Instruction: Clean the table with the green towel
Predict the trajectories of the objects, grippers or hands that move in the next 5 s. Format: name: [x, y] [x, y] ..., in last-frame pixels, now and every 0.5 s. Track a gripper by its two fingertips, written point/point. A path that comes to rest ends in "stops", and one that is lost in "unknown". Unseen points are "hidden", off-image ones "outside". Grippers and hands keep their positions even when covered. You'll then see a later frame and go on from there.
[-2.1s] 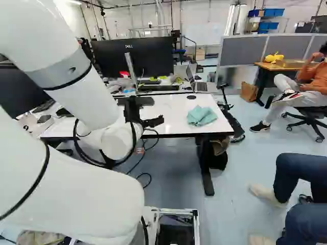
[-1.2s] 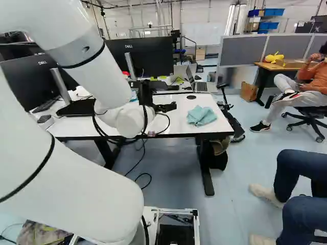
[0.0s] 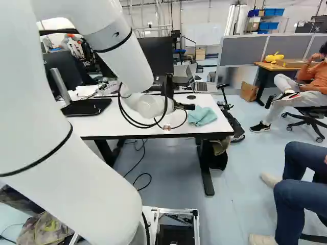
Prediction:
green towel: [201, 116] [201, 116] [201, 116] [201, 116] [201, 116] [201, 116] [201, 115] [200, 114] [195, 106] [189, 101] [183, 98]
robot's right gripper: [172, 104]/[194, 107] [180, 109]/[201, 114] [188, 109]/[209, 114] [195, 111]/[215, 116] [195, 111]/[215, 116] [195, 111]/[213, 116] [203, 114]/[205, 115] [202, 109]/[204, 110] [197, 100]/[199, 100] [191, 95]/[193, 95] [184, 93]/[186, 93]

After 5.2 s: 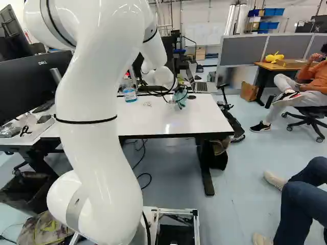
green towel: [180, 97] [175, 94] [172, 94] [170, 98] [169, 100] [169, 102] [169, 103] [169, 103] [167, 102] [165, 103] [164, 105]
robot's right gripper: [181, 92]/[183, 92] [177, 89]/[179, 89] [171, 88]/[173, 88] [171, 92]/[172, 92] [171, 96]/[172, 96] [171, 99]/[172, 99] [170, 101]/[172, 101] [171, 101]/[172, 101] [169, 100]/[171, 100] [164, 100]/[165, 100] [163, 103]/[165, 103]

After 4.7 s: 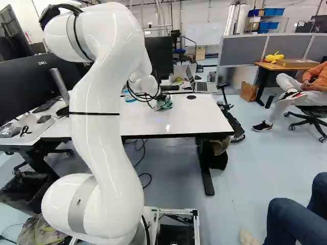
green towel: [164, 104] [165, 106] [169, 108] [172, 107] [174, 104] [172, 102] [169, 102] [166, 104] [167, 106] [170, 108] [173, 110]
robot's right gripper: [163, 101]/[165, 101] [164, 104]/[166, 104] [169, 106]/[171, 106] [175, 104]/[176, 105] [176, 101]/[178, 102] [173, 99]/[175, 99] [167, 99]/[169, 99] [164, 101]/[166, 101] [164, 104]/[166, 104] [168, 107]/[170, 107] [174, 107]/[176, 108]

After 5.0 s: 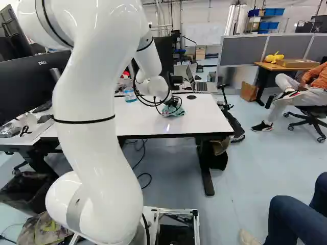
green towel: [173, 110] [178, 108] [178, 105] [176, 103] [173, 103] [171, 103] [170, 103] [168, 104] [165, 106] [160, 108] [161, 108]
robot's right gripper: [174, 107]/[176, 108] [180, 106]/[182, 106] [181, 103]/[182, 103] [176, 100]/[178, 100] [171, 100]/[173, 100] [171, 97]/[173, 97] [170, 99]/[172, 99] [169, 100]/[171, 100] [166, 102]/[168, 102] [163, 104]/[165, 104] [163, 104]/[164, 104]

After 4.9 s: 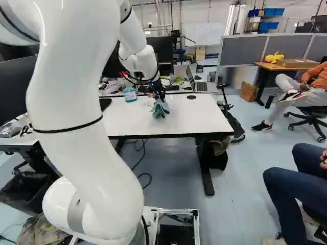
green towel: [160, 108] [162, 106] [167, 105] [169, 105] [167, 107] [167, 108] [167, 109] [167, 108] [167, 107] [168, 105] [165, 103]
robot's right gripper: [163, 104]/[164, 104] [164, 100]/[166, 100] [169, 97]/[171, 97] [170, 99]/[172, 99] [167, 104]/[169, 104] [167, 105]/[168, 105] [166, 107]/[168, 107] [166, 108]/[168, 108] [167, 106]/[169, 106] [169, 103]/[170, 103] [165, 101]/[167, 101]

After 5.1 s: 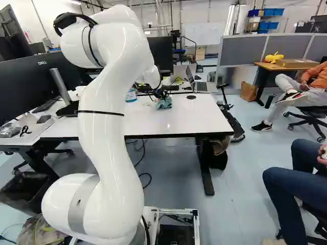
green towel: [163, 103] [161, 105] [162, 108] [166, 109] [172, 109] [173, 107] [171, 104] [165, 104] [162, 106] [164, 107] [166, 108]
robot's right gripper: [164, 101]/[166, 101] [160, 104]/[162, 104] [161, 106]/[163, 106] [166, 108]/[168, 108] [173, 108]/[175, 108] [175, 105]/[177, 105] [171, 103]/[173, 103] [165, 102]/[167, 102] [162, 104]/[164, 104] [164, 107]/[166, 107] [166, 107]/[168, 107]

